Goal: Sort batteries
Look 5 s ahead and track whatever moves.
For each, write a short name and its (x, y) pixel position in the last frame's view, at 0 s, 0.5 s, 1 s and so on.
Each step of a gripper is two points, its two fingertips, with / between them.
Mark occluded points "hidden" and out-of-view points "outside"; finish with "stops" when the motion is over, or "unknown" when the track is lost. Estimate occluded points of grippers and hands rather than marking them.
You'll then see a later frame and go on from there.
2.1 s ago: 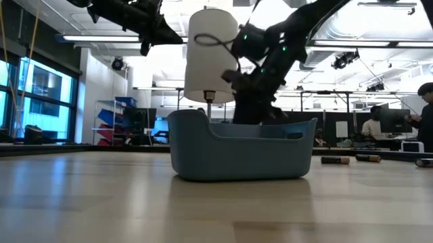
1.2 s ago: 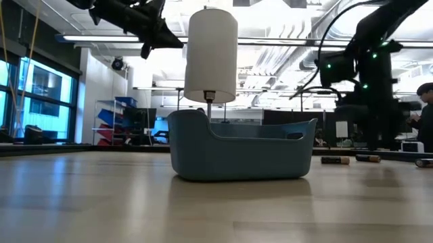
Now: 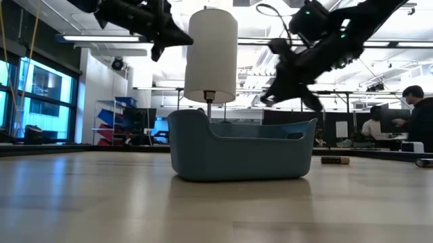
black and copper battery: (335, 160) (335, 160) (335, 160) (309, 137) (283, 114) (249, 105) hidden hidden hidden hidden hidden
black and copper battery: (426, 163) (426, 163) (426, 163) (426, 163) (426, 163) (426, 163) (426, 163) (426, 163) (426, 163) (426, 163) (392, 151)
robot's left gripper: (192, 43)/(192, 43) (187, 56)/(187, 56) (184, 62)/(184, 62) (183, 67)/(183, 67) (183, 68)/(183, 68) (185, 66)/(185, 66) (183, 71)/(183, 71) (183, 73)/(183, 73) stops
robot's right gripper: (264, 102)/(265, 105) (228, 126)/(230, 128) (264, 109)/(272, 117) (333, 150)/(332, 150) (332, 168)/(332, 167) (235, 95)/(236, 96) (244, 123)/(251, 127) (421, 128)/(416, 129) (425, 163)/(427, 156) outside outside

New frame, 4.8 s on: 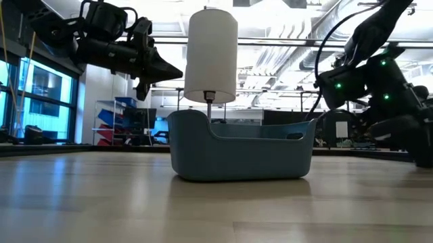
black and copper battery: (426, 163) (341, 133) (255, 53) hidden hidden hidden hidden hidden hidden hidden hidden
robot's left gripper: (183, 74)/(183, 74) (184, 66)/(184, 66) (183, 68)/(183, 68) (181, 80)/(181, 80) (170, 52)/(170, 52) (135, 51)/(135, 51) (136, 56)/(136, 56) (136, 60)/(136, 60) (127, 48)/(127, 48) (112, 28)/(112, 28) (112, 29)/(112, 29)
robot's right gripper: outside (339, 139)/(341, 140) (250, 51)/(251, 54) (263, 114)/(262, 118) (281, 90)/(280, 115) (302, 42)/(306, 50) (327, 48)/(327, 49) (335, 83)/(335, 83) (350, 122)/(350, 122) (350, 38)/(350, 38) (349, 48)/(349, 48)

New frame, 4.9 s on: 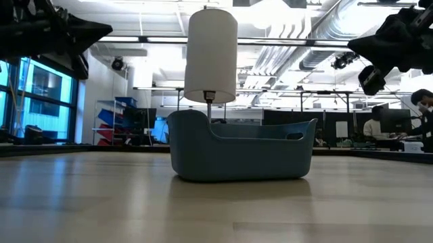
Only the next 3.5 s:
robot's left gripper: (112, 30)/(112, 30) (112, 30)/(112, 30) (110, 57)/(110, 57) stops
robot's right gripper: (349, 46)/(349, 46) (349, 48)/(349, 48) (349, 48)/(349, 48) (349, 55)/(349, 55) stops

